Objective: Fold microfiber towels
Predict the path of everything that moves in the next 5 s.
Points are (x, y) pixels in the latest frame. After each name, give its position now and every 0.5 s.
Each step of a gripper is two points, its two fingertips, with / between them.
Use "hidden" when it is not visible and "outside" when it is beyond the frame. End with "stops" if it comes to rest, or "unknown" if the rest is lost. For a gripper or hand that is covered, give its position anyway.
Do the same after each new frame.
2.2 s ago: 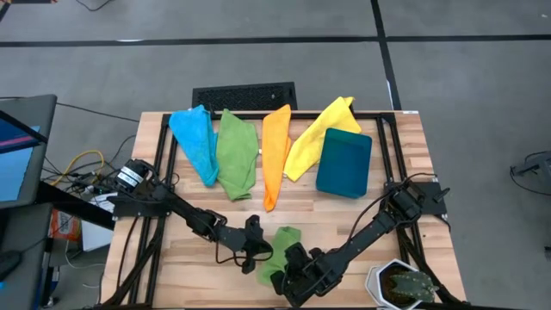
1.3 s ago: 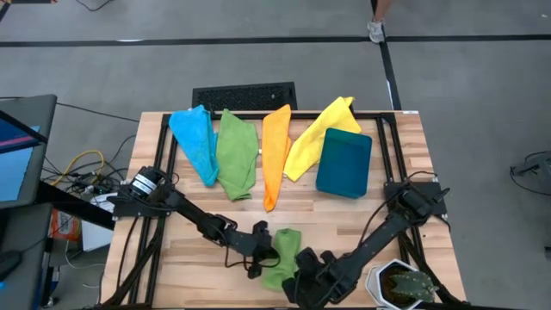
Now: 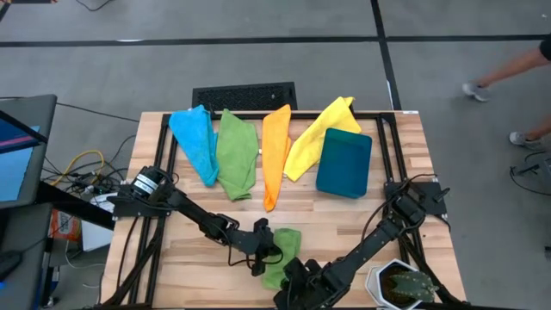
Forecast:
green microfiber towel: (282, 259) (283, 264) (284, 266) (284, 265) (285, 261) (288, 257) (289, 257) (291, 256) (292, 255) (293, 254) (296, 253)
robot's left gripper: (280, 253)/(280, 253) (280, 253)/(280, 253) (281, 253)/(281, 253) (282, 244)/(282, 244) (275, 238)/(275, 238) (279, 238)/(279, 238) (287, 237)/(287, 237) (288, 233)/(288, 233) (288, 233)/(288, 233) (295, 230)/(295, 230) (303, 234)/(303, 234)
robot's right gripper: (282, 287)/(285, 284) (289, 298)/(290, 297) (298, 300)/(302, 296) (285, 255)/(289, 250) (295, 240)/(299, 235) (299, 233)/(303, 229) (299, 245)/(303, 241) (301, 244)/(305, 240) (292, 275)/(295, 270) stops

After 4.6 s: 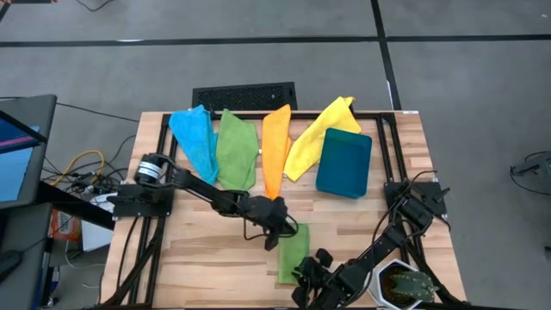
green microfiber towel: (294, 254) (297, 252) (297, 251) (298, 251) (299, 250) (305, 232) (314, 203) (322, 173) (334, 151) (341, 138) (341, 141)
robot's left gripper: (295, 233)/(295, 233) (304, 232)/(304, 232) (304, 231)/(304, 231) (303, 231)/(303, 231) (304, 228)/(304, 228) (303, 226)/(303, 226) (283, 188)/(283, 188) (253, 156)/(253, 156) (247, 139)/(247, 139) (244, 145)/(244, 145) (243, 144)/(243, 144)
robot's right gripper: (294, 274)/(297, 269) (297, 277)/(299, 271) (296, 282)/(296, 273) (299, 287)/(300, 269) (307, 280)/(309, 266) (308, 272)/(309, 271) (310, 253)/(310, 252) (333, 169)/(334, 168) (352, 126)/(353, 125) stops

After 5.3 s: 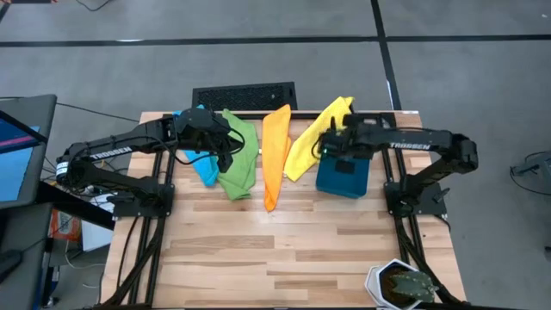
green microfiber towel: (339, 145) (338, 153) (337, 158) (336, 160) (334, 164) (332, 167) (333, 168) (333, 168) (333, 168) (333, 167) (335, 163)
robot's right gripper: (345, 142)/(345, 141) (340, 157)/(340, 155) (342, 164)/(342, 162) (339, 170)/(340, 167) (337, 182)/(338, 174) (334, 179)/(337, 172) (332, 181)/(333, 179) (330, 176)/(331, 174) (334, 159)/(335, 159) (334, 161)/(335, 161) (337, 149)/(338, 149)

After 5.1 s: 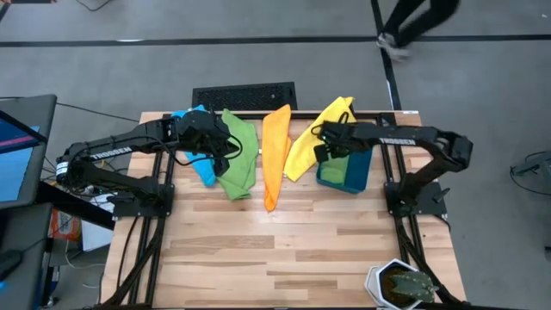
orange microfiber towel: (275, 153) (275, 153) (275, 153) (275, 153) (275, 153) (275, 152) (272, 168) (269, 176) (270, 168) stops
robot's left gripper: (239, 149)/(239, 149) (239, 149)/(239, 149) (247, 154)/(247, 158) (266, 197)/(264, 205) (274, 203)/(272, 212) (269, 208)/(269, 209) (268, 168)/(268, 168) (268, 151)/(268, 151) (268, 135)/(268, 135) (274, 132)/(274, 132) (273, 126)/(273, 126)
robot's right gripper: (333, 154)/(334, 153) (334, 176)/(335, 176) (329, 167)/(334, 165) (327, 176)/(332, 174) (329, 190)/(334, 187) (329, 196)/(334, 192) (306, 213)/(309, 209) (286, 200)/(289, 195) (287, 190)/(290, 184) (284, 187)/(289, 178) (272, 186)/(279, 176)

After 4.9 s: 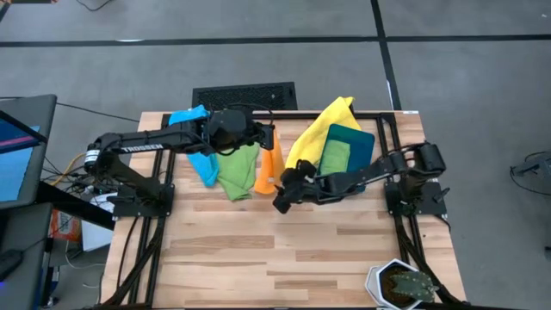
orange microfiber towel: (269, 165) (271, 166) (272, 170) (273, 178) (273, 165) (271, 136) (268, 186) (269, 222) (273, 224) (270, 218) (273, 214)
robot's left gripper: (274, 126)/(274, 126) (274, 127)/(274, 127) (272, 133)/(272, 133) (235, 141)/(235, 141) (223, 135)/(223, 135) (227, 120)/(227, 120) (224, 201)/(224, 201) (218, 256)/(218, 256) (235, 219)/(235, 219) (240, 191)/(240, 191) (245, 184)/(245, 184)
robot's right gripper: (275, 186)/(282, 176) (275, 177)/(279, 172) (291, 172)/(291, 172) (302, 174)/(302, 174) (309, 142)/(309, 141) (316, 123)/(316, 123) (305, 223)/(305, 223) (300, 270)/(300, 269) (310, 229)/(311, 229) (311, 216)/(312, 216) (315, 214)/(315, 213)

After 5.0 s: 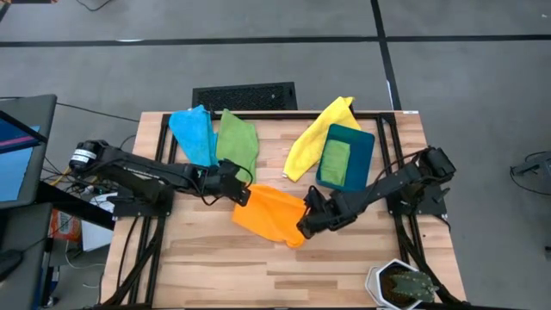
orange microfiber towel: (273, 214) (273, 214) (275, 214) (277, 213) (281, 212) (281, 212) (281, 210) (281, 210) (282, 211) (285, 218) (285, 222)
robot's left gripper: (245, 184)/(245, 184) (242, 186)/(248, 190) (238, 208)/(240, 217) (244, 215)/(245, 225) (246, 218)/(247, 228) (246, 219)/(248, 228) (247, 219)/(249, 228) (247, 219)/(250, 228) (248, 218)/(250, 228) (246, 220)/(248, 229) (241, 231)/(241, 241)
robot's right gripper: (315, 214)/(315, 213) (315, 215)/(318, 213) (314, 216)/(320, 209) (295, 255)/(298, 243) (296, 259)/(297, 250) (299, 252)/(300, 244) (297, 242)/(299, 235) (298, 236)/(299, 231) (299, 237)/(299, 237) (317, 261)/(317, 260) (322, 270)/(323, 266)

